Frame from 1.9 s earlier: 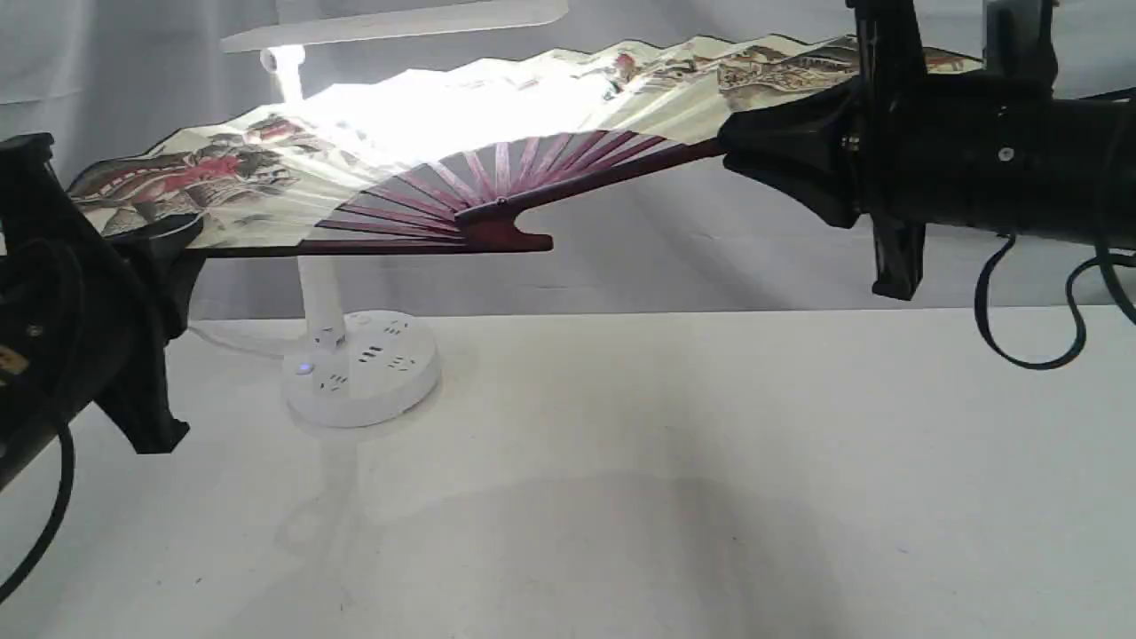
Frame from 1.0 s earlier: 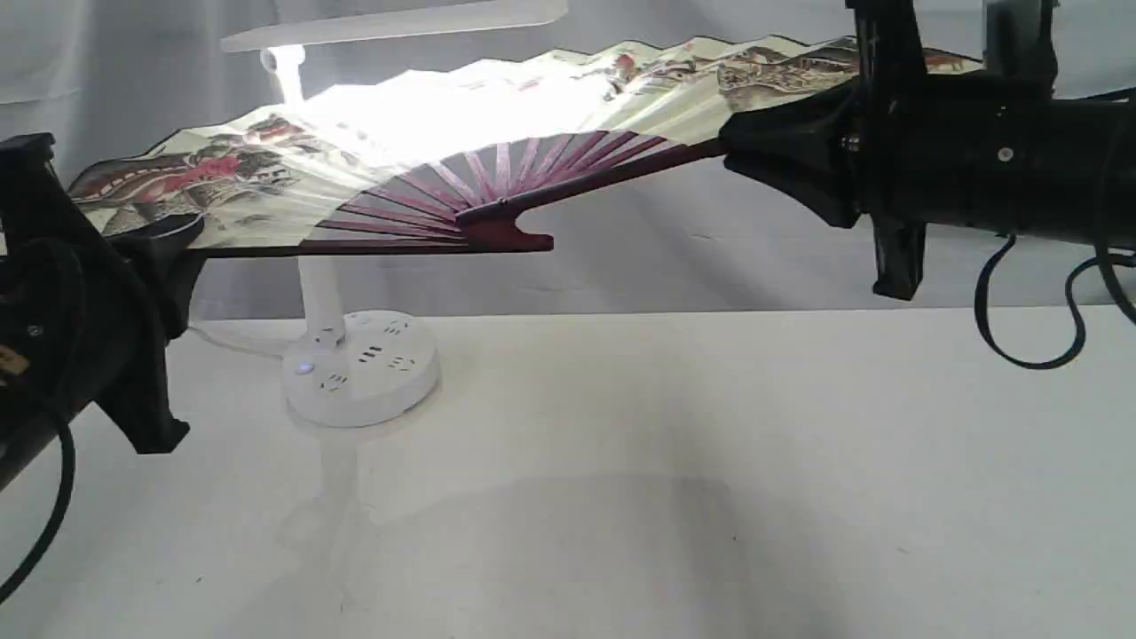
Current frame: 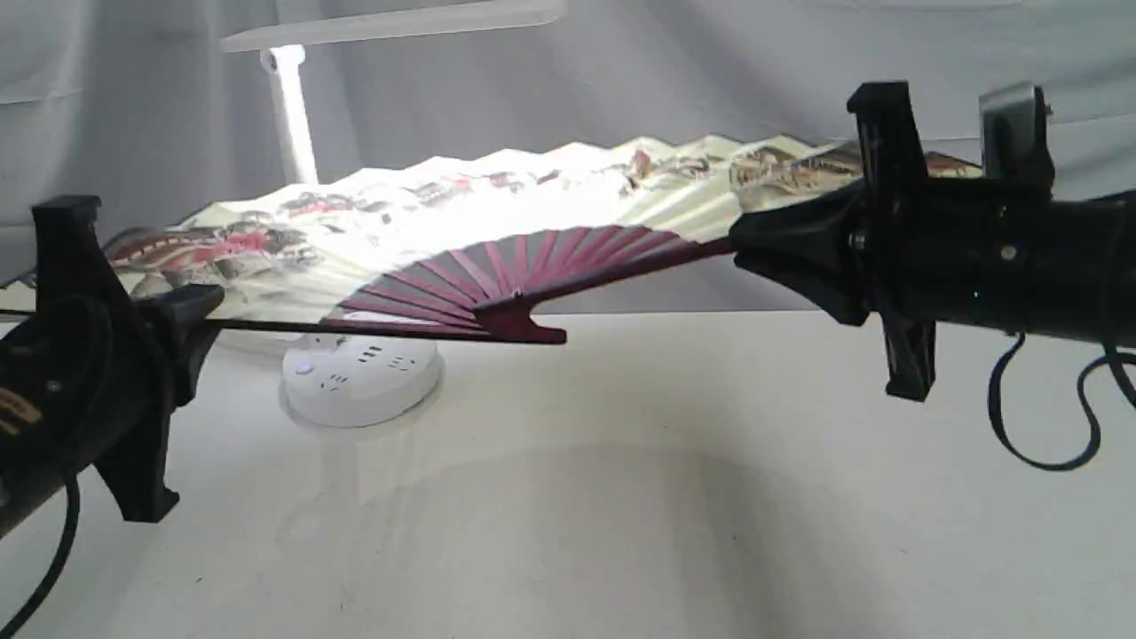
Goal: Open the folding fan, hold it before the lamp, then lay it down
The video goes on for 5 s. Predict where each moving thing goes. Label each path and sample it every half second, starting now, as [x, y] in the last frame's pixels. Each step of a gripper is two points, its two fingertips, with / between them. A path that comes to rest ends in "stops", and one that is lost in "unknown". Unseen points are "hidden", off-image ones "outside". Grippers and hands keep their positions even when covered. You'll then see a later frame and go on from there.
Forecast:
painted paper folding fan: [490, 236] [568, 302] [659, 371] [700, 422] [705, 459] [726, 479] [743, 495] [740, 508] stops
robot's left gripper: [203, 290]/[203, 287] [285, 376]/[285, 373] [417, 447]/[417, 444] [460, 473]/[460, 470] [460, 516]/[460, 513] [433, 520]/[429, 493] [431, 547]/[427, 465] [384, 551]/[395, 464] [355, 575]/[376, 467] outside/[376, 568] [234, 577]/[246, 576]
robot's right gripper: [747, 218]/[750, 232] [788, 286]/[792, 300] [934, 389]/[936, 403] [958, 447]/[960, 461] [949, 485]/[951, 499] [968, 492]/[979, 530] [961, 502]/[983, 562] [958, 485]/[997, 566] [1030, 481]/[1099, 558] [939, 578]/[1015, 613] [914, 616]/[978, 621]

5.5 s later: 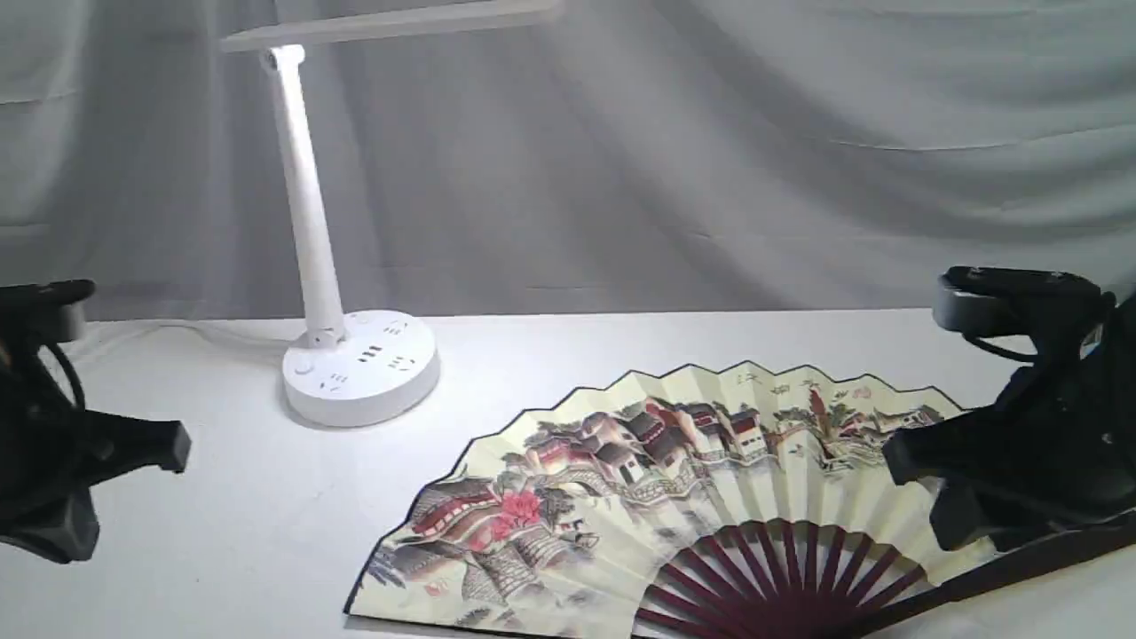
robot's left gripper: [94, 543]/[94, 543] outside [25, 544]/[25, 544] outside outside outside outside outside outside outside outside
robot's right gripper: [936, 538]/[991, 540] outside outside outside outside outside outside outside outside outside outside

